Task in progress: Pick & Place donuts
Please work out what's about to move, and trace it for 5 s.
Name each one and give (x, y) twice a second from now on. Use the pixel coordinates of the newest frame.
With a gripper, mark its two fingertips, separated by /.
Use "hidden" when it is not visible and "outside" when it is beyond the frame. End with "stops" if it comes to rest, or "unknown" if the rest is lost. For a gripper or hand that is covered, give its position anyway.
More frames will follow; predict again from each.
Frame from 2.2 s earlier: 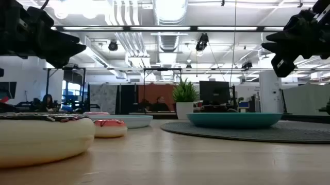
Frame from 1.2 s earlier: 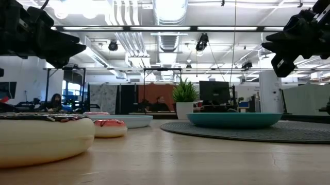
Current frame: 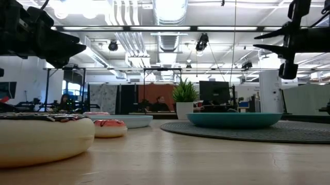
white donut with purple drizzle: hidden hidden hidden hidden hidden hidden (255, 14) (227, 9) (190, 4) (160, 0) hidden
robot's left gripper: (84, 51)/(79, 46) (84, 52)/(79, 46) (84, 52)/(79, 47) (84, 52)/(79, 47) (84, 52)/(79, 47) (84, 52)/(79, 47) (84, 52)/(79, 47) (85, 39)/(81, 29) (85, 25)/(82, 14) (108, 24)/(107, 13) (130, 5)/outside
robot's right gripper: (253, 41)/(252, 45) (266, 49)/(268, 56) outside outside outside outside (254, 16)/(254, 17) outside/(223, 0) (182, 2)/(182, 3) outside outside

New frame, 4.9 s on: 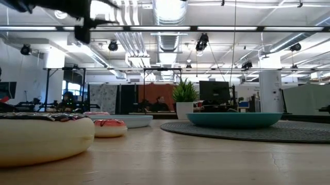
white donut with purple drizzle: hidden hidden hidden hidden hidden hidden hidden hidden (202, 71) (203, 86) (204, 101)
robot's left gripper: (121, 18)/(123, 7) outside outside outside outside outside outside (175, 28)/(175, 27) (198, 80)/(199, 80) (194, 106)/(195, 104) (191, 107)/(199, 99)
robot's right gripper: outside outside outside outside outside outside outside outside/(214, 14) (212, 6)/(218, 20) stops

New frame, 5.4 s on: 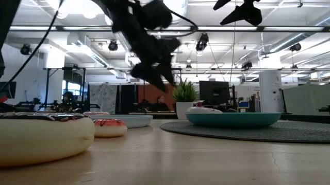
pink frosted donut: (96, 116) (96, 116) (96, 116) (105, 105) (113, 94) (149, 91) (202, 95) (223, 95) (223, 94) (222, 96) (221, 101)
robot's left gripper: (162, 88)/(169, 85) (99, 96)/(107, 95) (91, 106)/(99, 105) (85, 117)/(93, 117) (97, 109)/(98, 109) (160, 73)/(160, 72) (210, 85)/(210, 85) (221, 102)/(224, 101) (213, 97)/(219, 94) (211, 102)/(217, 99) (212, 104)/(218, 101)
robot's right gripper: (214, 12)/(220, 25) (215, 19)/(221, 31) (213, 17)/(220, 29) (214, 17)/(220, 29) (214, 17)/(220, 30) (213, 16)/(220, 29) (229, 1)/(235, 15) (235, 5)/(241, 18) (239, 19)/(246, 30) (248, 51)/(256, 62) (239, 73)/(243, 81)

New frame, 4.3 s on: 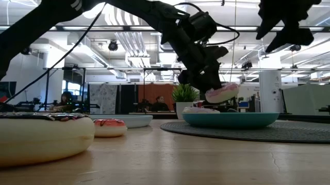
pink frosted donut: (222, 94) (221, 99) (220, 105) (219, 110) stops
chocolate sprinkled donut: (37, 140) (37, 140) (37, 140) (37, 140) (37, 140) (37, 140) (37, 140) (37, 140) (37, 140) (37, 139) (70, 116)
robot's left gripper: (212, 95)/(218, 93) (212, 103)/(218, 101) (210, 102)/(215, 99) (194, 82)/(198, 79) (124, 71)/(116, 66) (57, 85)/(33, 77) (64, 76)/(45, 64) (62, 95)/(43, 86) (60, 123)/(47, 122) (61, 130)/(47, 128) (77, 126)/(75, 126)
robot's right gripper: (257, 42)/(266, 53) (236, 63)/(240, 71) (240, 77)/(245, 86) (238, 74)/(244, 85) (234, 58)/(238, 70) (231, 56)/(236, 66) (253, 50)/(258, 60) (270, 48)/(272, 58) (268, 49)/(270, 58) (269, 50)/(271, 59) (269, 46)/(271, 55)

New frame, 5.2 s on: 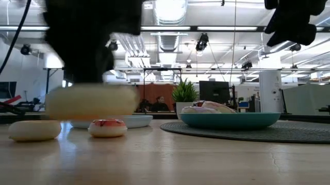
chocolate sprinkled donut: (92, 101) (163, 102) (235, 103) (237, 104) (239, 106) stops
small red frosted donut: (108, 128) (108, 128) (108, 128) (108, 128) (108, 128) (108, 128) (108, 128) (108, 128) (108, 128) (116, 121) (139, 101)
robot's left gripper: (109, 101)/(108, 101) (215, 67)/(216, 67) (224, 98)/(227, 98) (222, 93)/(232, 91) (197, 54)/(203, 50) (131, 76)/(132, 68) (101, 110)/(100, 104) (110, 117)/(112, 111) (109, 130)/(111, 126) (122, 112)/(122, 111) (138, 100)/(138, 100)
robot's right gripper: (268, 34)/(269, 45) (267, 23)/(269, 32) (269, 27)/(271, 34) (270, 27)/(271, 35) (276, 38)/(277, 45) (273, 45)/(274, 53) (272, 42)/(273, 50) (271, 42)/(272, 50) stops

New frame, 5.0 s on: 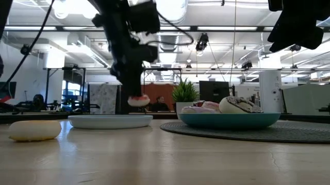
small red frosted donut: (139, 101) (135, 111) (135, 119) stops
small yellow frosted donut: (35, 131) (35, 131) (35, 131) (35, 131) (35, 131) (35, 131) (33, 131) (33, 131) (33, 130) (47, 106) (64, 71)
robot's left gripper: (138, 100)/(138, 100) (133, 109)/(135, 109) (120, 87)/(123, 85) (45, 76)/(27, 65) (41, 108)/(21, 109) (36, 117)/(22, 118) (38, 114)/(27, 115) (33, 113)/(22, 114) (33, 129)/(20, 132) (37, 130)/(37, 130) outside
robot's right gripper: (270, 44)/(271, 52) (270, 45)/(272, 52) (269, 45)/(271, 52) (262, 48)/(265, 54) (259, 48)/(262, 55) (260, 48)/(263, 55) (260, 48)/(263, 55) (260, 49)/(263, 55) (261, 51)/(264, 57) (261, 51)/(264, 57) (225, 6)/(223, 15)

